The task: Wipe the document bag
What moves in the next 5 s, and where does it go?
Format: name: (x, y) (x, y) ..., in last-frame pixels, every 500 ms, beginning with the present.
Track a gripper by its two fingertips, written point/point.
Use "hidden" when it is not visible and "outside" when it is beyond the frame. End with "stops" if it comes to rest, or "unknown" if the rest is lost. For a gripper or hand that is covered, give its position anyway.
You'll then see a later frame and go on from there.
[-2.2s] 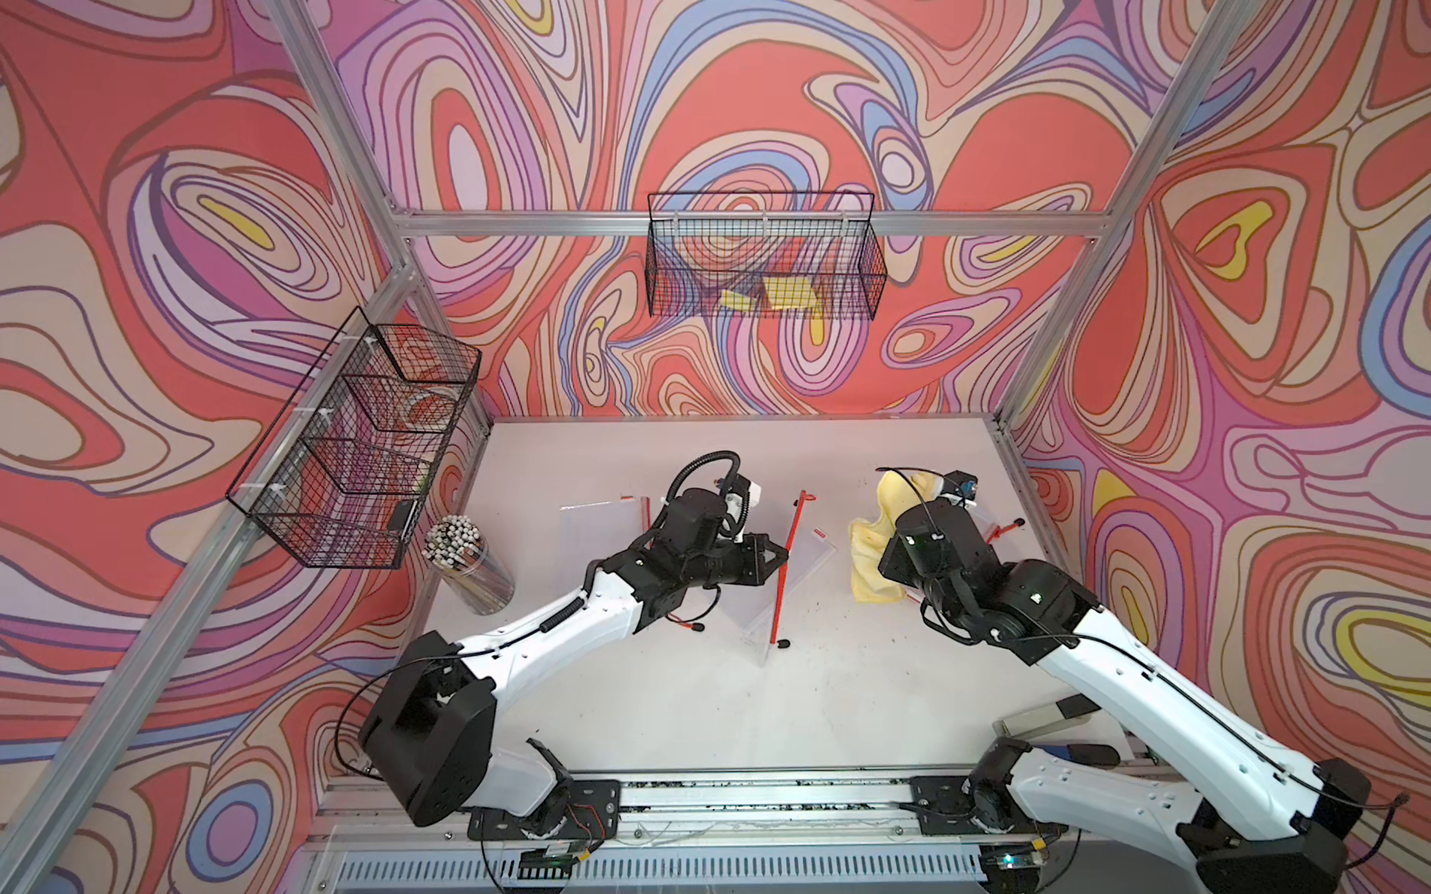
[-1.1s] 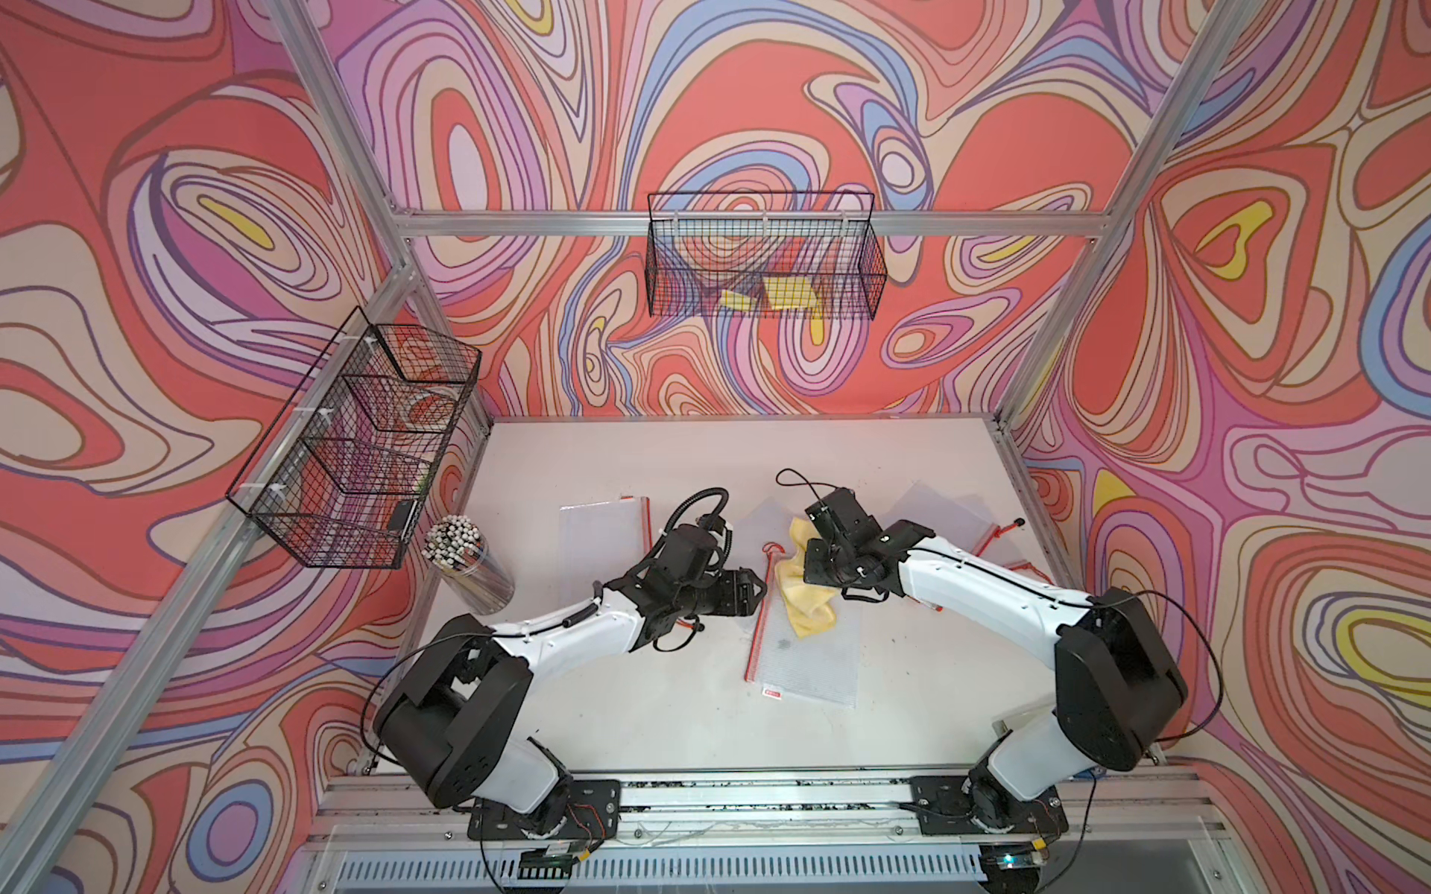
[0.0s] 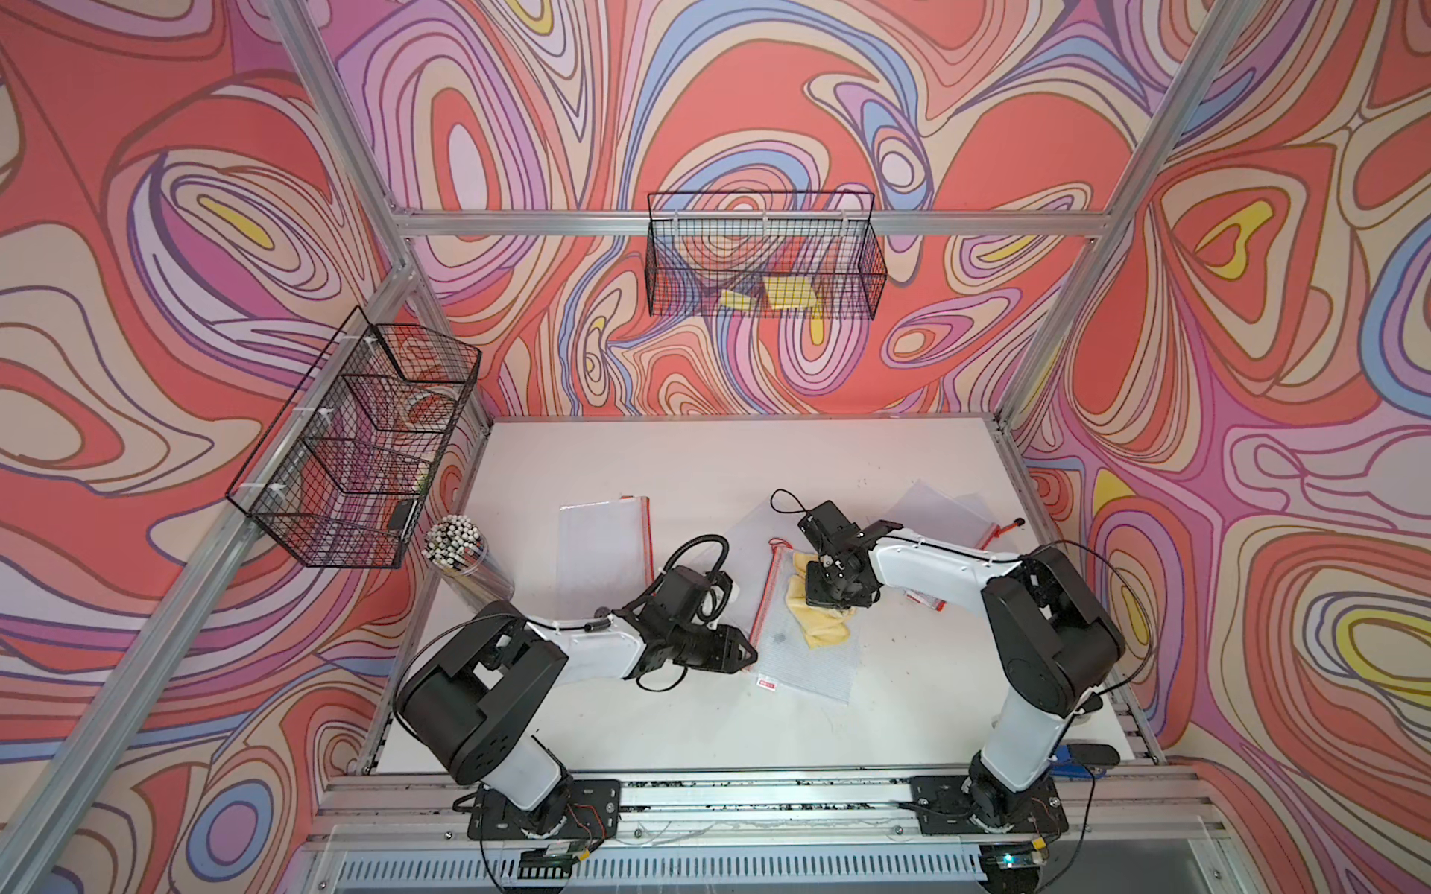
yellow cloth: (818, 601) (816, 599) (788, 607) (774, 607) (797, 573) (768, 590) (783, 579) (816, 592) stops
robot's right gripper: (825, 599)/(825, 599) (822, 597)/(823, 597) (790, 604)/(791, 604) (791, 604)/(792, 604) (795, 573)/(796, 573) (791, 580)/(792, 580) (797, 569)/(798, 569) (834, 591)/(834, 591) (777, 595)/(778, 595) (811, 590)/(811, 590) (792, 578)/(822, 582)

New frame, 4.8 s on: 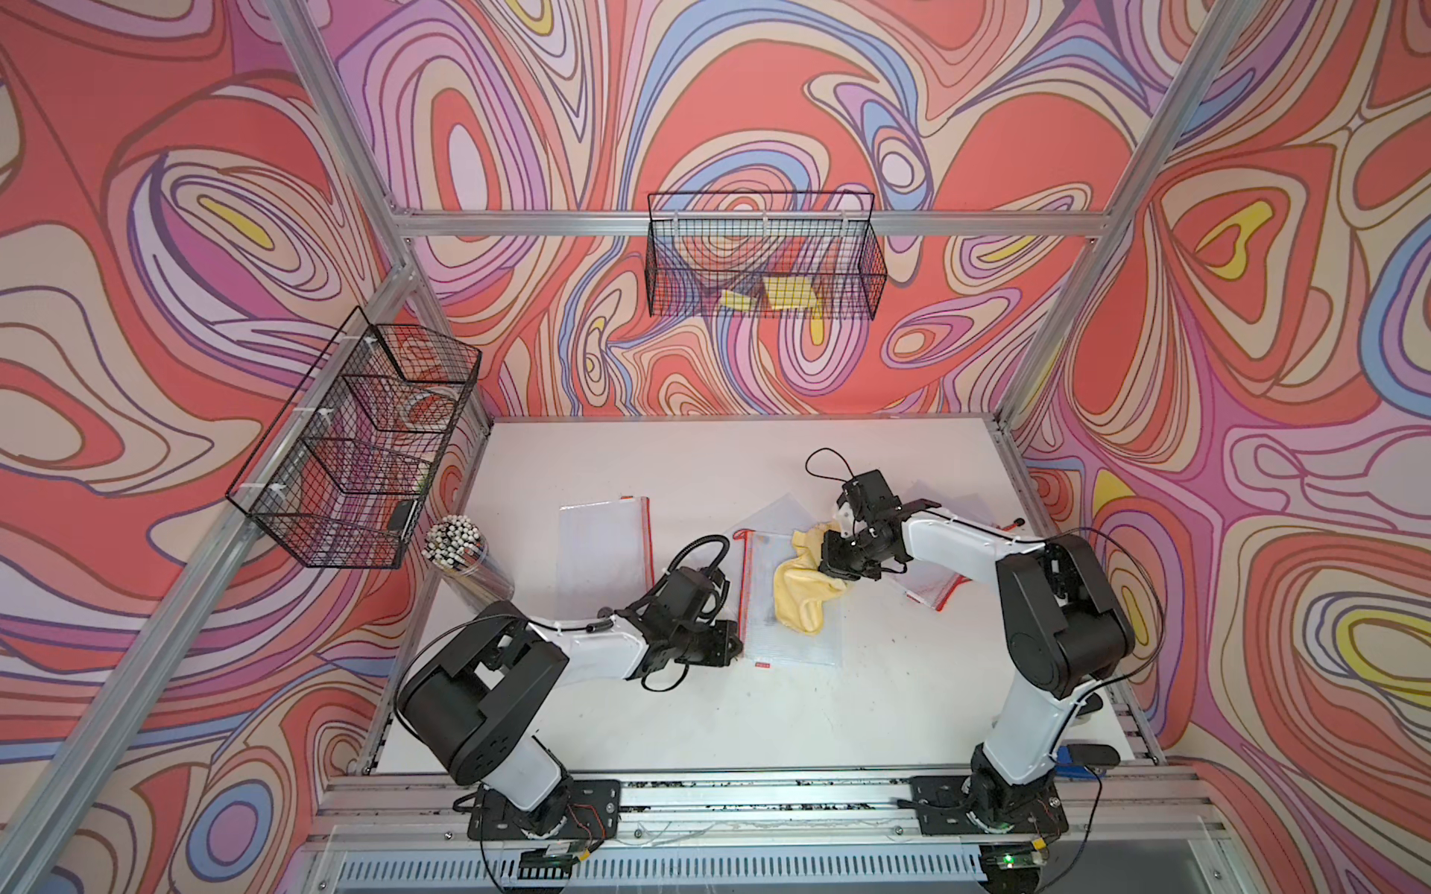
yellow cloth: (805, 581) (812, 597) (805, 608) (798, 626) (795, 620) (769, 615) (791, 630) (807, 637) (756, 601) (749, 584) (742, 567)
robot's right gripper: (821, 571)/(821, 571) (800, 547)/(847, 552) (790, 592)/(841, 583) (786, 614)/(810, 609) (790, 608)/(792, 608) (785, 621)/(787, 621) (794, 640)/(795, 640) (808, 651)/(809, 652) (757, 609)/(758, 609) (795, 567)/(796, 567) (759, 572)/(761, 572)

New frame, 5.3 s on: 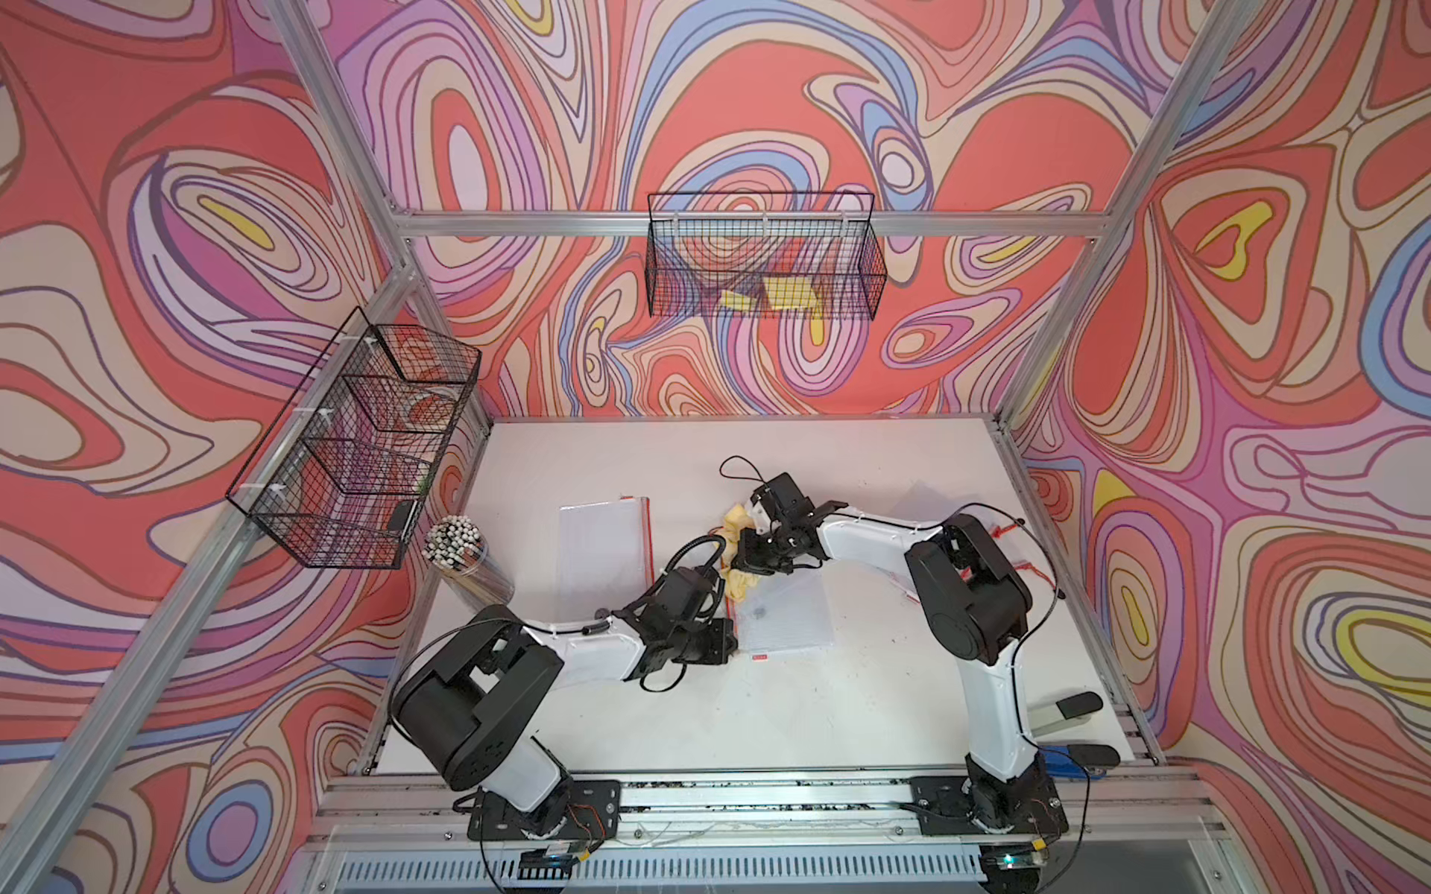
yellow cloth: (738, 557) (757, 566) (774, 599) (832, 568) (837, 568) (851, 568) (868, 562) (838, 553) (776, 551) stops
clear document bag with red zipper: (780, 590) (782, 590) (789, 597) (776, 601) (698, 563) (697, 548) (758, 568) (739, 580) (722, 579) stops
robot's left gripper: (735, 645)/(736, 645) (733, 643)/(734, 643) (735, 644)/(736, 644) (720, 637)/(721, 637) (663, 569)/(665, 569) (668, 557)/(669, 557) (748, 612)/(762, 626) (703, 599)/(751, 611) (675, 656)/(702, 639) (673, 656)/(690, 636) (689, 635)/(699, 620)
robot's right gripper: (736, 565)/(737, 565) (785, 535)/(787, 535) (774, 611)/(776, 611) (828, 577)/(830, 578) (834, 563)/(836, 563) (844, 568)/(846, 569) (883, 565)/(885, 565) (811, 539)/(813, 539) (781, 547)/(783, 546) stops

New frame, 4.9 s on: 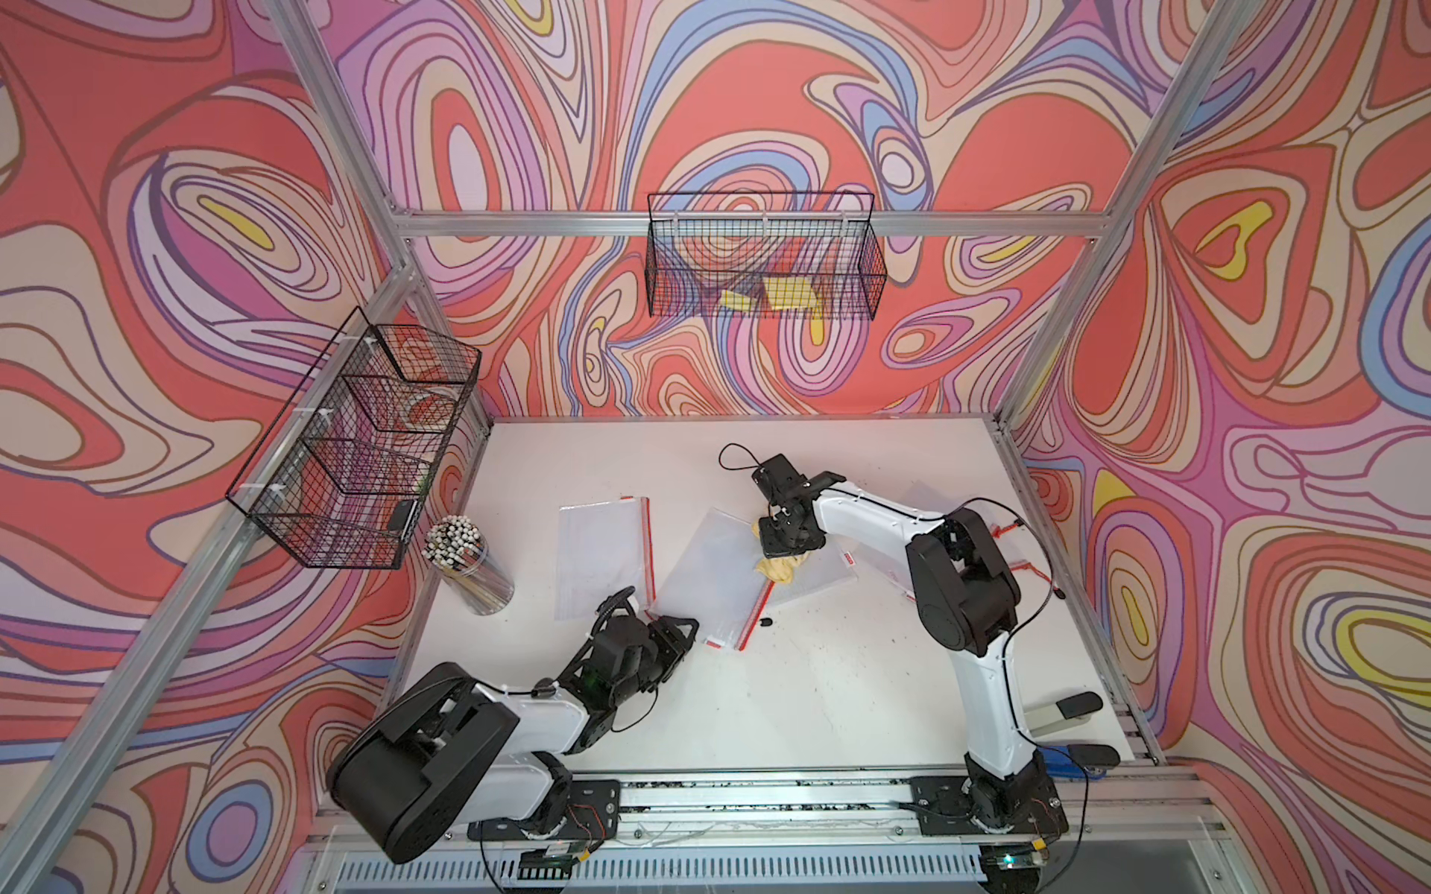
yellow cloth: (776, 554) (776, 554) (742, 552) (725, 556) (746, 569) (744, 581) (730, 586) (753, 573) (774, 575) (735, 602) (733, 603)
clear document bag with red zipper: (722, 579) (722, 579) (729, 585) (746, 599) (765, 616) (779, 622) stops
robot's left gripper: (684, 641)/(696, 623) (706, 625)/(709, 619) (709, 618)/(710, 617) (717, 656)/(717, 656) (719, 654)/(720, 653) (716, 655)/(717, 655) (727, 647)/(728, 647) (726, 645)/(726, 645) (724, 643)/(726, 643) (719, 637)/(719, 637) (714, 637)/(715, 637)
robot's right gripper: (779, 548)/(781, 548) (779, 548)/(781, 548) (770, 545)/(772, 545) (702, 593)/(704, 593) (718, 613)/(719, 613) (792, 573)/(793, 573) (713, 612)/(714, 612) (787, 571)/(788, 572) (746, 608)/(748, 608) (780, 593)/(782, 593) (742, 616)/(744, 616)

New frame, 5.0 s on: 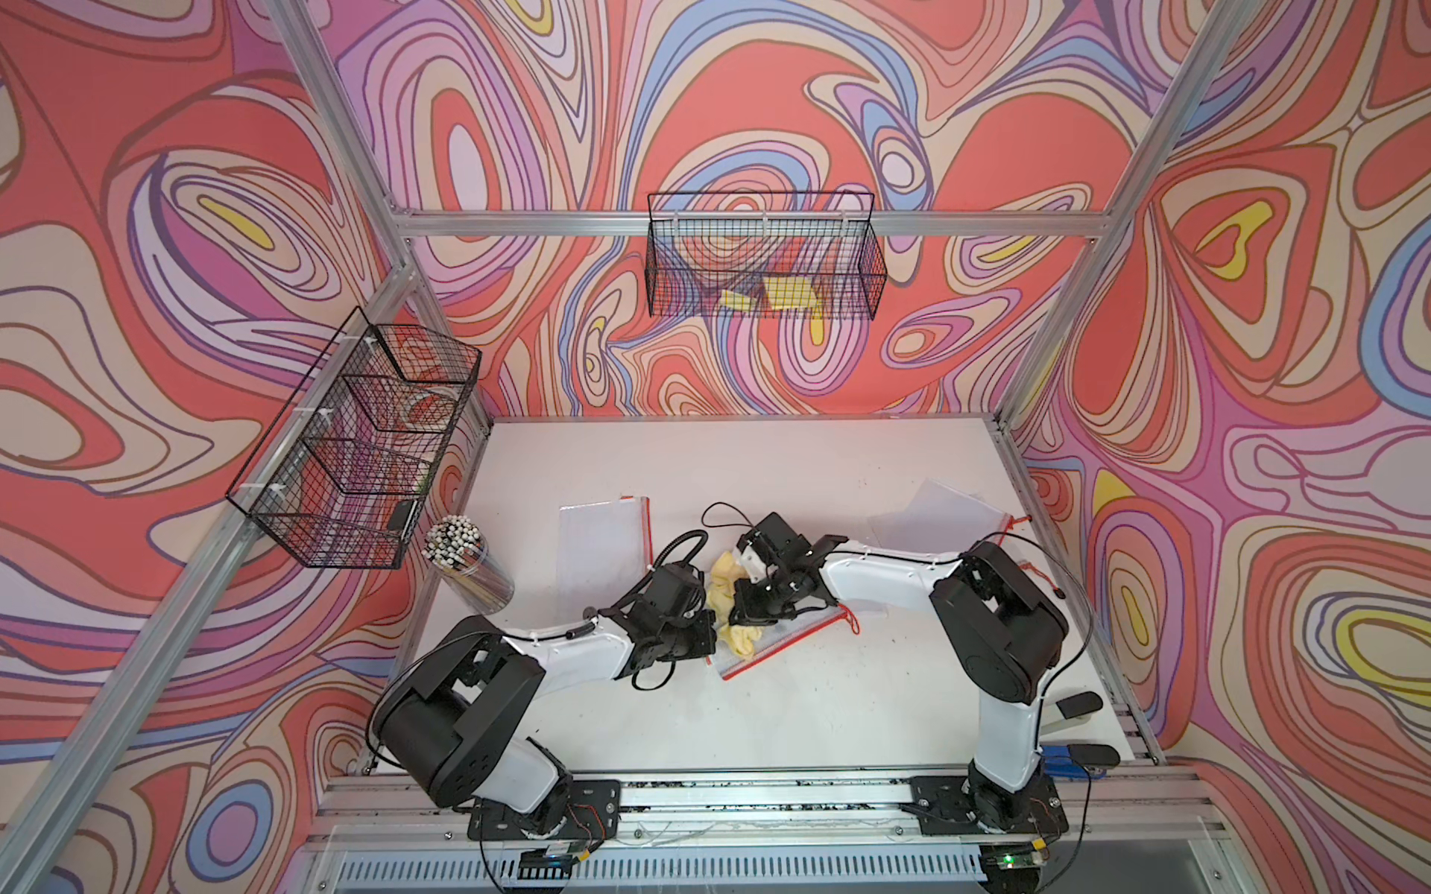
yellow cloth: (733, 603) (744, 609) (765, 605) (754, 618) (757, 612) (762, 604) (821, 574) (890, 541) (960, 507) (971, 498) (943, 504)
clear document bag with red zipper: (776, 615) (767, 611) (759, 608) (755, 606) (754, 602) (752, 598) (749, 592) (814, 552) (879, 512) (845, 516) (743, 550)
robot's left gripper: (713, 637)/(714, 637) (708, 633)/(708, 633) (698, 634)/(699, 634) (700, 633)/(701, 633) (699, 632)/(700, 632) (703, 628)/(704, 628) (696, 621)/(697, 621) (758, 516)/(759, 516) (897, 464)/(898, 465) (913, 538)/(913, 538) (868, 548)/(909, 551)
robot's right gripper: (734, 620)/(735, 620) (779, 611)/(781, 611) (745, 629)/(747, 629) (758, 634)/(760, 635) (782, 618)/(784, 618) (741, 622)/(743, 622) (818, 584)/(820, 584) (898, 508)/(900, 509) (951, 508)/(953, 509) (975, 513)/(977, 514) (948, 516)/(951, 517)

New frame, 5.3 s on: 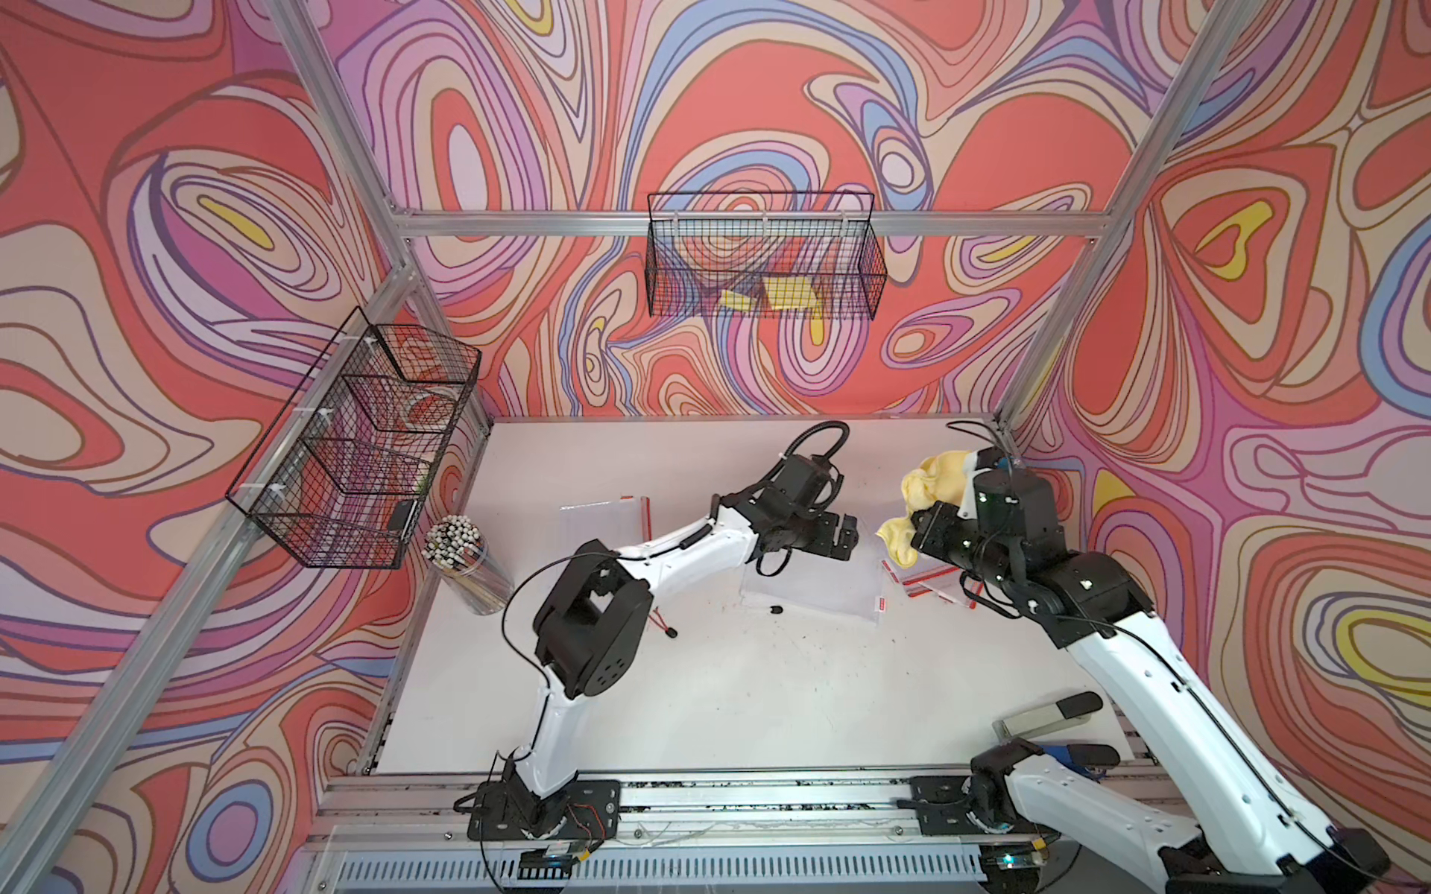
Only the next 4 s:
yellow cloth: (926, 507) (878, 547) (851, 575) (839, 578) (831, 569) stops
clear document bag with red zipper: (682, 570) (642, 562) (623, 559) (619, 559) (613, 558) stops
clear document bag with black slider: (814, 572) (814, 572) (806, 571) (795, 569) (785, 567) (776, 564) stops
robot's left gripper: (808, 528)/(857, 539) (719, 555)/(750, 560) (739, 571)/(766, 574) (746, 587)/(767, 589) (743, 610)/(765, 609) (734, 624)/(759, 617) (728, 630)/(753, 613) (737, 620)/(750, 602) (742, 616)/(748, 610)
robot's right gripper: (918, 516)/(920, 517) (865, 559)/(866, 560) (855, 591)/(857, 591) (838, 591)/(840, 592) (830, 584)/(832, 585) stops

